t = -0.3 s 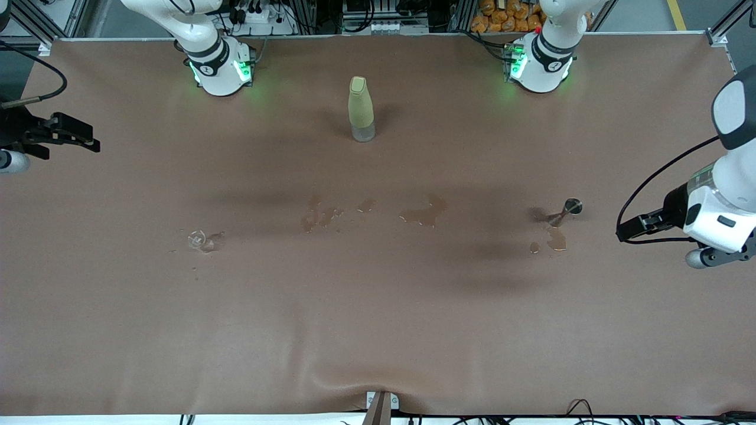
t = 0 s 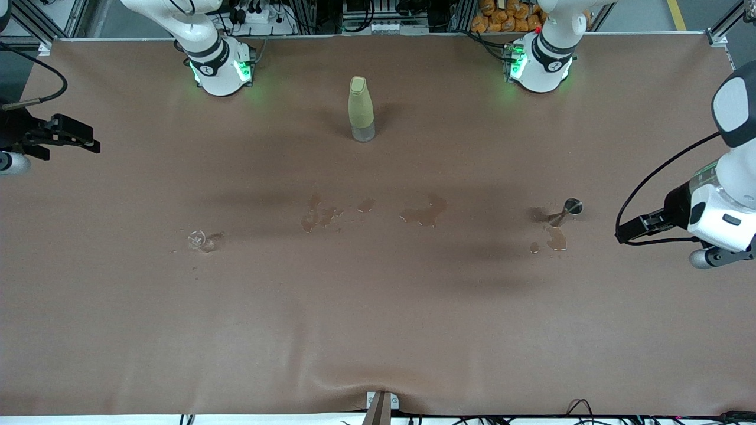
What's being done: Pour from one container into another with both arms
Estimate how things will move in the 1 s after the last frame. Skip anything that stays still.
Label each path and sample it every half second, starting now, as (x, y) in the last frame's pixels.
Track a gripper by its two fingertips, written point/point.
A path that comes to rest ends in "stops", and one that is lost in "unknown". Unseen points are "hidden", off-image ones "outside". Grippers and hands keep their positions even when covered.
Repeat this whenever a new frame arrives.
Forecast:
robot's left gripper: (620, 240)/(660, 227) (620, 229)/(662, 221) (629, 227)/(672, 220)
robot's right gripper: (51, 155)/(98, 148) (49, 158)/(96, 151) (43, 168)/(91, 162)

